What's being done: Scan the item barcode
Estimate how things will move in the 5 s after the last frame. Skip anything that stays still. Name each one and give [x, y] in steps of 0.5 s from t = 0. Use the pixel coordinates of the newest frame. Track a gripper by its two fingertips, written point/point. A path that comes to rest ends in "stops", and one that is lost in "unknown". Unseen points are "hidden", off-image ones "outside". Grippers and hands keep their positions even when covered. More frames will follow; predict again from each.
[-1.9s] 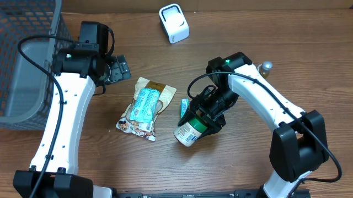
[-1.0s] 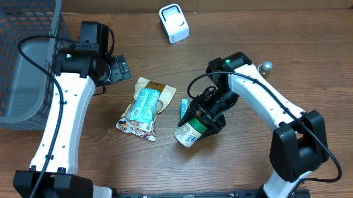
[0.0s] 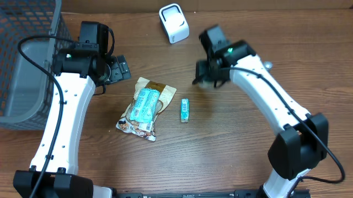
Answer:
white jar with green lid: [207, 80] [197, 18] [180, 9] [173, 4] [171, 4] [170, 6] [171, 7] [180, 19] [205, 56] [220, 85] [222, 101]
robot's right gripper: [201, 76]/[216, 76] [193, 24]/[210, 22] [178, 11]/[194, 9] [171, 9]/[185, 8] [169, 9]/[182, 8] [169, 12]/[183, 11] [171, 10]/[184, 9] [174, 10]/[187, 9] [201, 51]/[217, 50] [214, 80]/[230, 80] [217, 101]/[232, 101]

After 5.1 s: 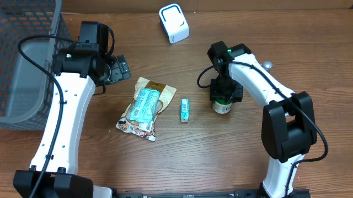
robot's right gripper: [217, 101]/[232, 101] [217, 103]/[233, 103] [214, 94]/[237, 93] [209, 77]/[234, 75] stops

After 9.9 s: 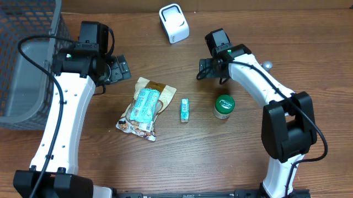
white jar with green lid: [224, 107] [224, 107] [226, 107] [235, 108] [244, 108] [252, 107] [259, 106] [263, 105] stops
yellow bottle with silver cap: [259, 78] [259, 78] hidden hidden hidden hidden [269, 73] stops
robot's right gripper: [206, 72]/[231, 71] [215, 82]/[236, 80] [214, 95]/[240, 95] [218, 109]/[236, 108] [246, 107]/[264, 110] [255, 89]/[283, 96] [210, 90]/[238, 92] [191, 89]/[213, 90] [263, 43]/[263, 43] [284, 50]/[284, 50] [279, 59]/[279, 59]

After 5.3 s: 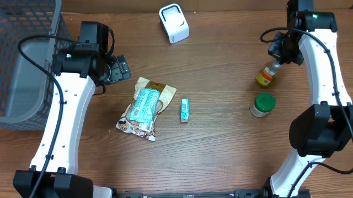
small teal packet: [185, 110] [185, 110] [185, 110] [185, 110] [185, 110] [185, 110] [190, 108] [196, 106] [206, 102] stops
robot's right gripper: [280, 59]/[280, 59] [277, 44]/[282, 46] [221, 69]/[240, 72] [182, 105]/[201, 104] [172, 116]/[191, 113] [179, 113]/[189, 112] [181, 116]/[191, 114] [199, 104]/[205, 103] [201, 97]/[214, 98] [205, 97]/[214, 97] [197, 100]/[204, 99]

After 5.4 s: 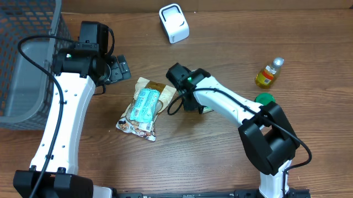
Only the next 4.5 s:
small teal packet: [206, 102] hidden hidden hidden [198, 81] [181, 34] [167, 7] [167, 7] [172, 7] [172, 13]
robot's right gripper: [199, 103]/[205, 102] [202, 103]/[208, 101] [201, 104]/[207, 102] [206, 104]/[206, 104] [198, 83]/[198, 83] [185, 32]/[185, 32] [170, 10]/[170, 10] [168, 11]/[168, 11] [175, 11]/[175, 11] [174, 18]/[174, 18]

